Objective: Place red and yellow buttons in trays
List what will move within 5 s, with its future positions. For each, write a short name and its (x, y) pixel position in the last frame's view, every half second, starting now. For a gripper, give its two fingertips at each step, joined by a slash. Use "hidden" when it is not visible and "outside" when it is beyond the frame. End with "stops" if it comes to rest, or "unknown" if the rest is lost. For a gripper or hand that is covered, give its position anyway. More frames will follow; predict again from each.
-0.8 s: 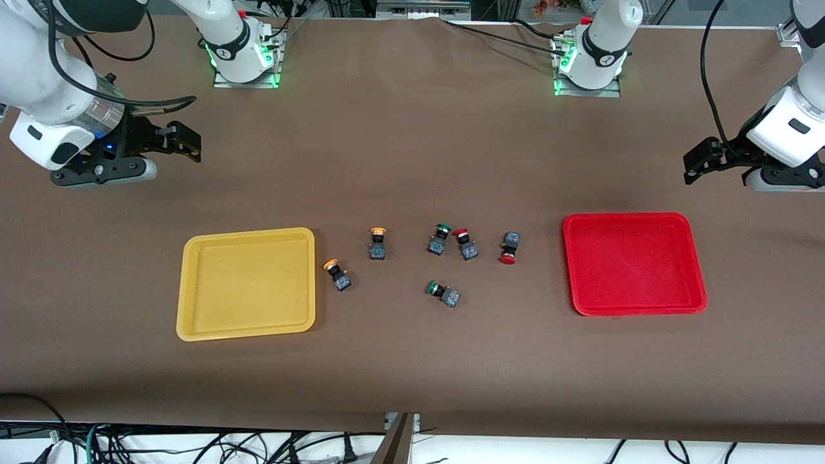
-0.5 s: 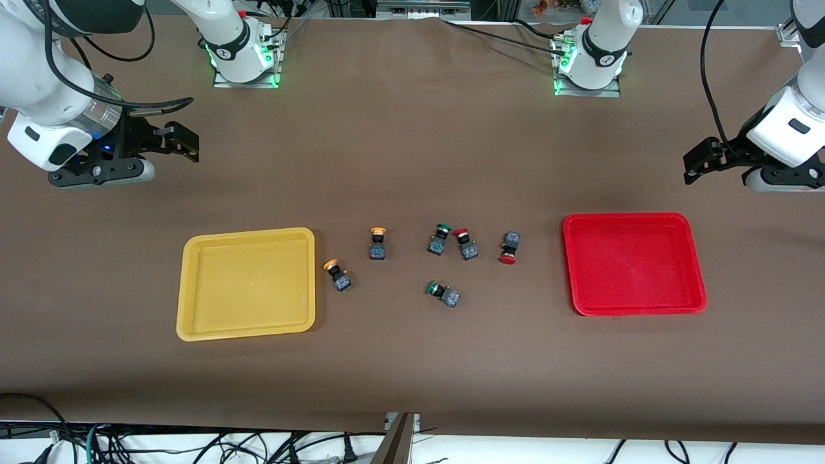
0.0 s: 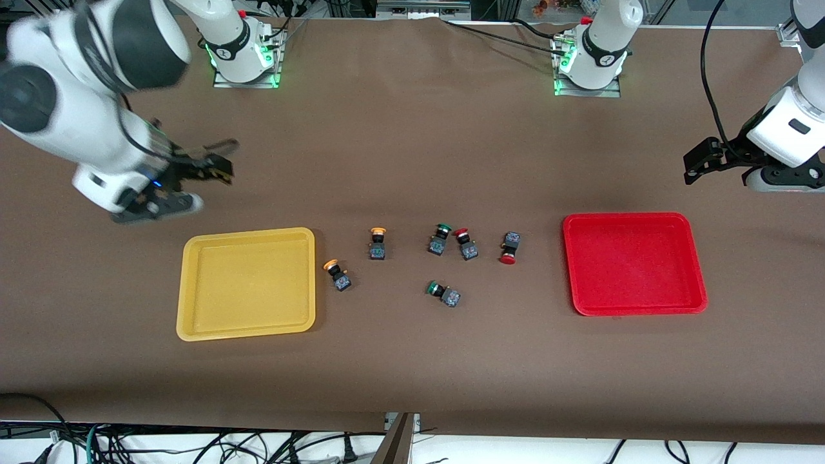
yellow push button: (338, 275) (338, 275) hidden hidden hidden hidden hidden (269, 293) stops
yellow push button: (378, 244) (378, 244) (378, 244) (378, 244) (378, 244) (378, 244) (378, 244) (378, 244) (378, 244) (378, 244) (360, 245)
red push button: (509, 247) (509, 247) hidden hidden hidden hidden hidden hidden hidden hidden (605, 263)
robot's left gripper: (687, 180)/(739, 181) (651, 176)/(700, 180) (569, 225)/(611, 232) (514, 243)/(550, 253) (499, 241)/(531, 253) (497, 239)/(525, 250) (501, 244)/(515, 250) (579, 253)/(595, 258) (599, 255)/(616, 260) (577, 256)/(613, 266) (483, 262)/(518, 257)
robot's right gripper: (182, 191)/(227, 182) (294, 272)/(330, 259) (323, 292)/(356, 278) (325, 292)/(356, 277) (332, 285)/(346, 279) (299, 288)/(313, 280) (262, 302)/(284, 290) (295, 284)/(330, 274) (349, 258)/(382, 257) (357, 254)/(389, 255) (362, 255)/(377, 256)

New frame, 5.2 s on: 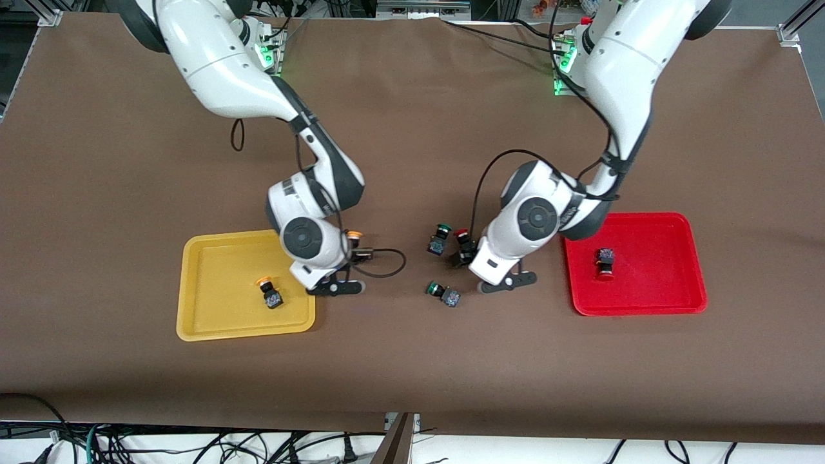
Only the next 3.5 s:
yellow push button: (353, 246) (289, 268) (294, 273) stops
red push button: (465, 244) hidden hidden hidden hidden (636, 264) stops
robot's left gripper: (459, 263)/(492, 256) (450, 249)/(478, 244) (464, 245)/(478, 243) (570, 242)/(587, 242) (647, 258)/(662, 263) (633, 259)/(660, 269) (661, 234)/(709, 249) (695, 206)/(748, 205)
robot's right gripper: (345, 259)/(360, 259) (279, 285)/(294, 281) (278, 284)/(311, 277) (249, 262)/(290, 260) (179, 189)/(227, 187) (177, 192)/(224, 187) (157, 193)/(204, 185) (156, 192)/(203, 184)

